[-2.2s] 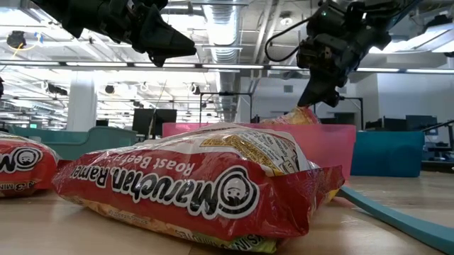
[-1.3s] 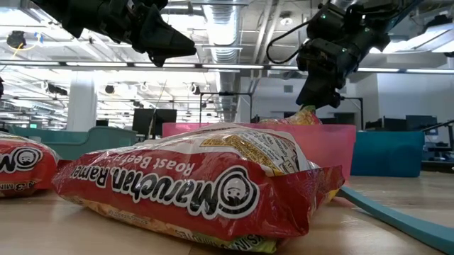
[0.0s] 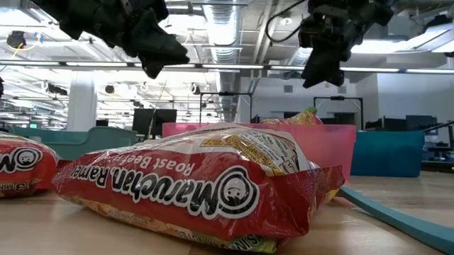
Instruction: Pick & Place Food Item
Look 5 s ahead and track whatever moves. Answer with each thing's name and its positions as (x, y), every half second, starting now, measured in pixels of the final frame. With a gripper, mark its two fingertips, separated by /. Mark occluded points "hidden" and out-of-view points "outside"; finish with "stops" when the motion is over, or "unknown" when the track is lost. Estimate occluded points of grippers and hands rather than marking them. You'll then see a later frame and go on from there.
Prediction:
robot's left gripper: (188, 60)/(186, 53) (153, 55)/(147, 42) (98, 29)/(84, 9) (149, 94)/(148, 88) (161, 101)/(166, 97) (143, 121)/(149, 117) (155, 116)/(157, 115) (145, 144)/(145, 144) (147, 142)/(147, 142) (143, 144)/(148, 143) (150, 149)/(159, 146)
robot's right gripper: (303, 78)/(305, 85) (305, 61)/(306, 68) (301, 48)/(302, 53) (300, 45)/(302, 51) (299, 47)/(301, 52) (295, 55)/(298, 59) (295, 65)/(299, 68) (297, 68)/(301, 71) stops

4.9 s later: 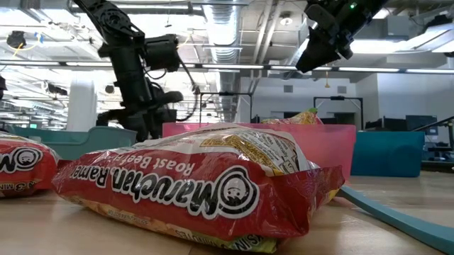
robot's left gripper: (147, 147)/(156, 145) (149, 142)/(153, 141) (147, 143)/(148, 143) (141, 147)/(148, 146) (139, 152)/(151, 152) (138, 158)/(148, 157) (142, 158)/(151, 157) (142, 158)/(151, 157) (146, 157)/(149, 157) (144, 158)/(151, 157) (145, 161)/(151, 160)

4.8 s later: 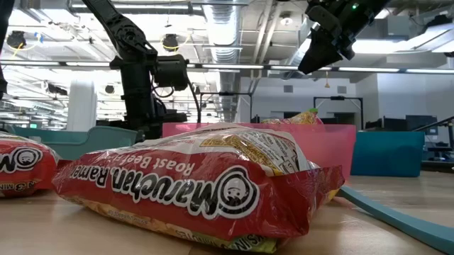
metal spoon: hidden hidden hidden hidden hidden (151, 119) (154, 94) (171, 74) (189, 51) (200, 31) (200, 23)
robot's left gripper: (145, 161)/(152, 160) (146, 161)/(148, 161) (148, 160)/(149, 160) (151, 153)/(151, 153) (156, 138)/(157, 138) (163, 116)/(163, 116) (163, 90)/(163, 90) (173, 80)/(173, 80) (197, 44)/(197, 43) (209, 30)/(209, 30) (207, 16)/(207, 15)
robot's right gripper: (300, 70)/(304, 73) (300, 70)/(304, 73) (300, 70)/(304, 73) (300, 70)/(304, 73) (300, 70)/(304, 73) (300, 70)/(304, 73) (300, 70)/(304, 73) (298, 68)/(301, 70) (290, 58)/(291, 58) (276, 26)/(276, 28) (257, 22)/(258, 21)

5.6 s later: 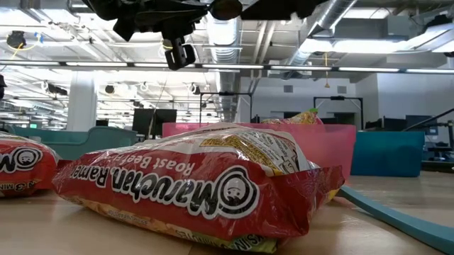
metal spoon: (201, 13) (201, 13) (201, 13) (201, 13) (200, 13) (200, 15) (210, 23) (227, 39) (241, 58) (255, 76) (250, 70)
robot's left gripper: (204, 12)/(204, 11) (203, 12)/(203, 11) (204, 12)/(203, 11) (203, 12)/(203, 11) (203, 13)/(203, 11) (208, 25)/(205, 8) (207, 23)/(203, 6) (215, 44)/(214, 31) (216, 59)/(218, 51) (211, 74)/(214, 68) (207, 79)/(209, 72)
robot's right gripper: (242, 16)/(244, 15) (238, 10)/(240, 10) (230, 18)/(232, 17) (231, 10)/(232, 10) (232, 12)/(232, 12) (233, 15)/(233, 15) (242, 27)/(242, 27) (271, 39)/(271, 39) (288, 65)/(288, 65) (288, 70)/(288, 70) (284, 71)/(284, 71)

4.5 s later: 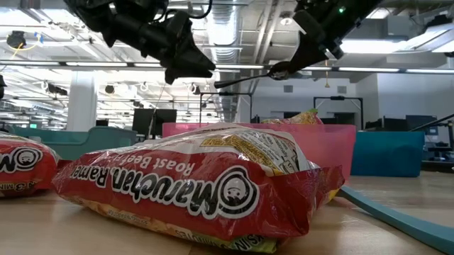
metal spoon: (255, 76) (250, 70) (244, 63) (240, 59) (240, 59) (240, 59) (240, 59) (236, 71) (207, 80) (167, 85) (129, 92)
robot's left gripper: (211, 74)/(214, 68) (207, 79)/(209, 72) (208, 74)/(209, 66) (211, 62)/(211, 54) (212, 59)/(211, 56) (212, 58)/(211, 58) (211, 58)/(211, 58) (209, 68)/(209, 68) (178, 69)/(178, 69) (133, 72)/(133, 71) (92, 78)/(92, 78)
robot's right gripper: (288, 70)/(288, 70) (284, 71)/(284, 71) (278, 69)/(278, 69) (272, 62)/(272, 62) (272, 62)/(272, 62) (272, 62)/(272, 62) (271, 60)/(273, 64) (278, 43)/(281, 49) (284, 47)/(287, 52) stops

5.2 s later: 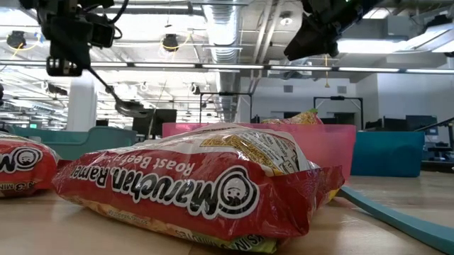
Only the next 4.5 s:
metal spoon: (113, 94) (87, 118) (92, 122) (110, 125) (118, 128) (117, 128) (117, 130) (116, 135) (119, 142) (118, 142)
grey-green plastic bin: (75, 147) (75, 147) (77, 147) (89, 147) (99, 147) stops
robot's left gripper: (89, 67)/(89, 67) (68, 80)/(68, 80) (77, 86)/(78, 86) (102, 90)/(102, 90) (99, 98)/(99, 97) (102, 98)/(103, 97) (103, 101)/(103, 101) (96, 110)/(97, 109) (98, 119)/(98, 118) (98, 121)/(99, 118)

